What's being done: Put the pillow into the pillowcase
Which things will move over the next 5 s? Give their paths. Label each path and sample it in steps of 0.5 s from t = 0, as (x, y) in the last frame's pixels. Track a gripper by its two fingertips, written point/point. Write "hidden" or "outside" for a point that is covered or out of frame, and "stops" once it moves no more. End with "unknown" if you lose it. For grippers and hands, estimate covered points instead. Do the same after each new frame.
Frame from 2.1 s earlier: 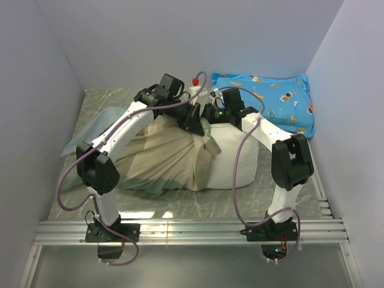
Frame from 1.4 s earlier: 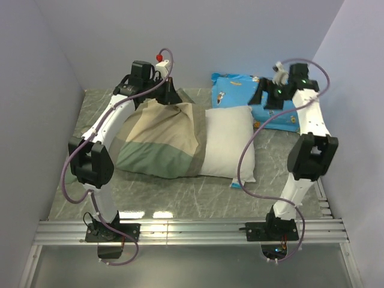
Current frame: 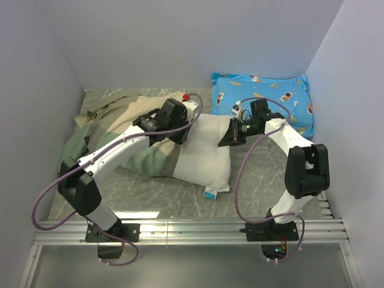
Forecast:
white pillow: (174, 143) (169, 138) (165, 137) (165, 138) (163, 149) (161, 162) (159, 159) (173, 112) (159, 145) (146, 160) (161, 144)
grey-blue, tan and green pillowcase: (125, 133) (139, 131) (140, 131) (140, 134) (141, 150) (143, 167) (141, 161) (145, 114) (125, 133) (104, 150) (114, 141)
robot's left gripper: (184, 137)/(187, 139) (227, 121)/(227, 121) (171, 130)/(183, 140) (172, 163)/(173, 164) (213, 160)/(213, 160) (174, 114)/(186, 121) (198, 120)/(198, 120) (200, 98)/(200, 98) (163, 165)/(167, 181) (124, 128)/(144, 136) (149, 135)/(149, 135)
robot's right gripper: (218, 145)/(218, 145) (210, 136)/(210, 136) (210, 141)/(210, 141) (210, 141)/(210, 141) (210, 143)/(210, 143) (207, 149)/(207, 149) (206, 152)/(206, 152) (206, 101)/(206, 101) (188, 174)/(188, 174) (183, 188)/(183, 188) (203, 183)/(200, 178)

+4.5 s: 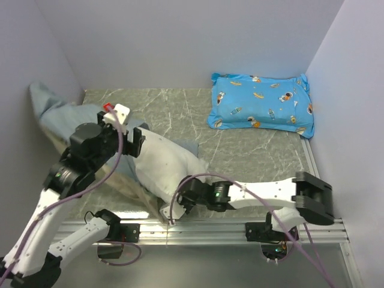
white pillow: (145, 161) (160, 145) (169, 133) (167, 138) (165, 143) (164, 146) (162, 145) (158, 140) (155, 135) (152, 130) (148, 128)
grey-blue, tan and green pillowcase: (103, 151) (113, 142) (119, 136) (116, 141) (113, 145) (112, 148) (118, 136) (124, 122) (122, 121) (124, 118) (123, 123)
robot's left gripper: (124, 126)/(145, 136) (146, 138)/(147, 138) (159, 132)/(159, 132) (141, 113)/(153, 122) (156, 102)/(168, 108) (152, 106)/(154, 107) (185, 110)/(185, 110) (194, 105)/(203, 107) (131, 115)/(144, 122) (147, 120)/(147, 120) (188, 138)/(188, 138)
robot's right gripper: (182, 188)/(182, 188) (200, 182)/(199, 180) (238, 170)/(245, 151) (240, 164)/(252, 150) (216, 137)/(228, 142) (212, 142)/(220, 146) (204, 144)/(210, 147) (198, 139)/(208, 145) (195, 147)/(206, 153) (190, 151)/(192, 153) (182, 136)/(182, 136)

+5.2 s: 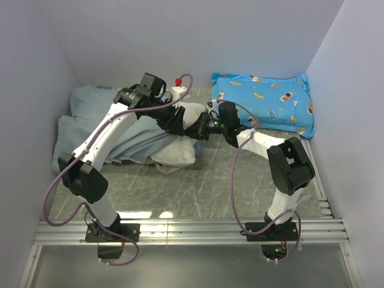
white pillow: (146, 128) (144, 125) (145, 125) (136, 159) (135, 161) (132, 160) (132, 160) (132, 160) (138, 146) (143, 140) (143, 139)
grey-blue, tan and green pillowcase: (121, 127) (118, 125) (126, 127) (108, 167) (103, 171) (102, 166) (102, 166) (103, 166) (125, 138) (126, 128) (126, 127)
robot's left gripper: (179, 130)/(185, 135) (140, 150)/(149, 162) (170, 154)/(170, 154) (170, 142)/(174, 150) (151, 132)/(159, 134) (150, 120)/(165, 124) (145, 122)/(155, 126) (169, 123)/(169, 123) (200, 121)/(200, 121) (172, 117)/(184, 123) (173, 131)/(179, 137)
robot's right gripper: (182, 134)/(182, 134) (181, 131)/(181, 131) (180, 125)/(180, 125) (176, 154)/(176, 154) (179, 163)/(179, 163) (183, 158)/(192, 160) (179, 148)/(189, 154) (179, 150)/(180, 151) (175, 142)/(175, 143) (197, 140)/(204, 142) (193, 152)/(200, 157)

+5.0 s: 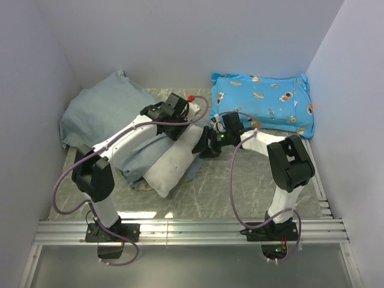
white pillow: (143, 139) (142, 133) (141, 128) (138, 124) (139, 123) (139, 121) (131, 123) (127, 131) (128, 135) (132, 140) (128, 144)
grey-blue, tan and green pillowcase: (126, 127) (131, 126) (132, 122) (128, 117) (126, 115) (123, 113) (116, 121) (113, 130) (117, 136) (119, 139) (117, 140)
robot's left gripper: (174, 133)/(178, 137) (199, 124)/(199, 124) (214, 130)/(214, 130) (155, 111)/(168, 117) (119, 161)/(135, 170) (125, 159)/(136, 166) (166, 159)/(166, 159) (162, 172)/(162, 172) (151, 171)/(153, 183) (168, 102)/(179, 111) (171, 109)/(183, 115)
robot's right gripper: (192, 152)/(198, 157) (180, 137)/(180, 137) (178, 135)/(178, 135) (182, 134)/(187, 142) (171, 166)/(182, 171) (164, 158)/(165, 160) (161, 137)/(161, 137) (156, 153)/(157, 155) (179, 156)/(185, 156) (193, 129)/(199, 134) (181, 149)/(184, 151)

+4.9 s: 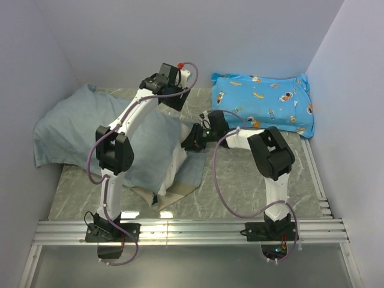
white pillow: (127, 144) (130, 146) (138, 140) (143, 131) (145, 133) (145, 133) (146, 133) (151, 121) (154, 118) (156, 116) (155, 112)
grey-blue, tan and green pillowcase: (116, 140) (118, 142) (133, 137) (140, 128) (140, 128) (140, 128) (140, 128) (146, 125) (149, 124) (150, 121) (149, 118)
robot's left gripper: (170, 103)/(182, 109) (179, 131)/(179, 131) (205, 123)/(205, 123) (212, 118)/(212, 118) (178, 101)/(192, 105) (181, 146)/(188, 167) (178, 149)/(183, 161) (179, 119)/(179, 119) (193, 114)/(193, 114) (194, 105)/(194, 105) (194, 99)/(194, 99)
robot's right gripper: (180, 147)/(183, 149) (180, 155)/(184, 156) (177, 150)/(181, 153) (177, 148)/(181, 151) (195, 160)/(202, 161) (217, 161)/(227, 165) (213, 163)/(213, 163) (236, 156)/(236, 156) (230, 136)/(241, 139) (198, 145)/(206, 150) (183, 133)/(190, 138)

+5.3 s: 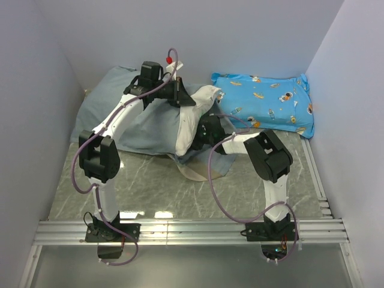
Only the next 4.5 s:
white pillow: (155, 113) (152, 112) (149, 111) (150, 117) (149, 121) (149, 122) (146, 123) (149, 126) (152, 129) (152, 129)
grey-blue, tan and green pillowcase: (149, 118) (145, 117) (143, 115) (142, 118) (141, 119) (140, 120) (140, 120) (142, 120) stops
robot's left gripper: (196, 104)/(196, 104) (196, 102)/(196, 102) (188, 99)/(188, 99) (188, 107)/(188, 107) (190, 118)/(190, 118) (191, 117)/(191, 117) (182, 122)/(182, 122) (178, 143)/(178, 143) (190, 142)/(190, 142) (192, 142)/(192, 142)
robot's right gripper: (179, 139)/(183, 144) (169, 131)/(169, 131) (193, 141)/(193, 141) (218, 142)/(218, 142) (208, 128)/(220, 130) (205, 138)/(213, 139) (222, 141)/(222, 141) (219, 127)/(219, 127) (219, 135)/(219, 135) (214, 137)/(227, 144)

